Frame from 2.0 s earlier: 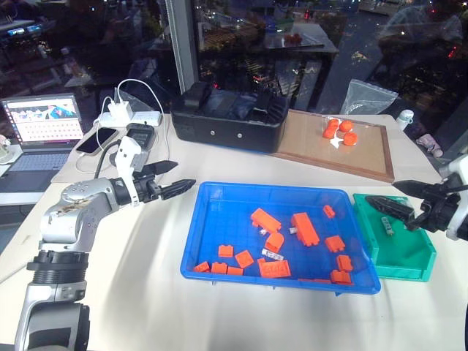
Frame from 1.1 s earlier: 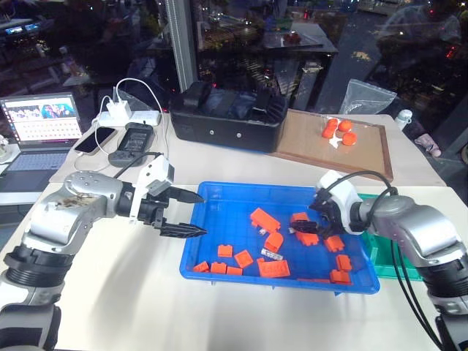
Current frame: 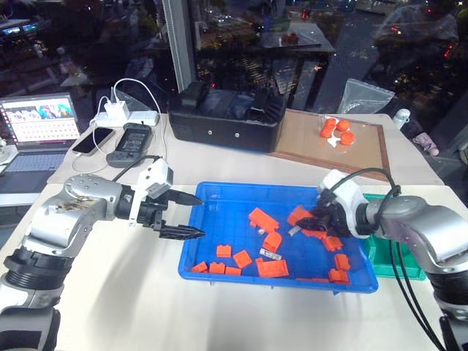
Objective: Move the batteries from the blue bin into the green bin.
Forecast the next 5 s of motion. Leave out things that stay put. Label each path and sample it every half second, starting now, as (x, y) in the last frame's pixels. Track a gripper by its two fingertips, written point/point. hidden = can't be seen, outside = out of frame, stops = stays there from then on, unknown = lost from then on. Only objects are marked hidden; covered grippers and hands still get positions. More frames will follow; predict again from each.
long orange stepped block: (307, 223) (325, 271) (317, 258) stops
grey battery: (295, 228) (295, 228) (295, 228) (295, 228) (309, 208) (396, 216) hidden hidden hidden hidden hidden
rounded orange block: (273, 242) (273, 242) (273, 242) (273, 242) (273, 242) (273, 242) (273, 242) (273, 242) (276, 241) (287, 238) hidden
left gripper: (203, 203)/(206, 234) (203, 202)/(207, 233) (204, 197)/(208, 228) (203, 197)/(208, 228) (208, 193)/(212, 224) (222, 192)/(225, 223) (223, 192)/(225, 224) (219, 195)/(222, 226) (217, 196)/(219, 228) stops
right gripper: (308, 212)/(295, 223) (325, 258)/(318, 279) (308, 206)/(303, 234) (295, 218)/(290, 236) (310, 205)/(307, 211) (397, 217)/(393, 222) (393, 201)/(375, 220) (304, 216)/(288, 238) (282, 226)/(269, 241) (288, 224)/(275, 238) (284, 218)/(268, 239)

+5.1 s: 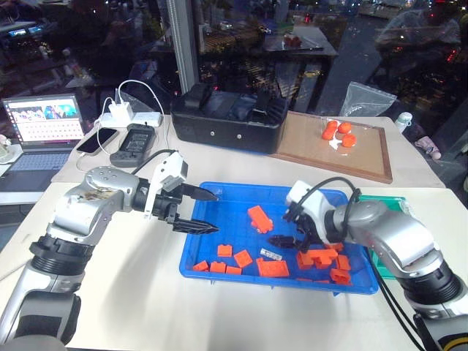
grey battery: (271, 254) (272, 252) (301, 236) (383, 217) (381, 237) hidden hidden hidden hidden (379, 248) (379, 248)
long orange block: (259, 219) (259, 219) (259, 219) (259, 219) (259, 219) (259, 219) (263, 216) (292, 211) hidden hidden hidden
grey battery: (263, 226) (263, 226) (263, 226) (263, 226) (263, 226) hidden hidden (263, 226) (263, 225) (263, 224) (299, 218)
left gripper: (218, 198)/(219, 230) (217, 198)/(219, 230) (220, 197)/(221, 229) (234, 194)/(233, 226) (226, 188)/(227, 221) (217, 190)/(219, 222) (213, 195)/(214, 228) stops
right gripper: (283, 217)/(267, 240) (274, 241)/(263, 258) (304, 234)/(300, 240) (387, 214)/(381, 223) (358, 189)/(341, 208) (303, 191)/(284, 210) (265, 211)/(255, 226) (298, 208)/(291, 218) (283, 211)/(274, 222) (268, 215)/(258, 226) (298, 212)/(284, 223)

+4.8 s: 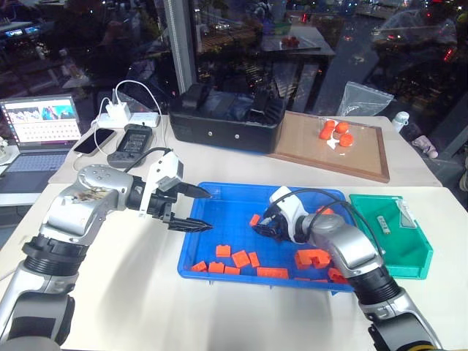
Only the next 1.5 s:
grey battery: (264, 222) (352, 211) (387, 230) (388, 247)
left gripper: (211, 195)/(213, 227) (219, 193)/(221, 224) (224, 187)/(228, 217) (224, 178)/(230, 208)
right gripper: (263, 217)/(252, 227) (350, 205)/(334, 215) (393, 204)/(369, 218) (409, 192)/(380, 208)

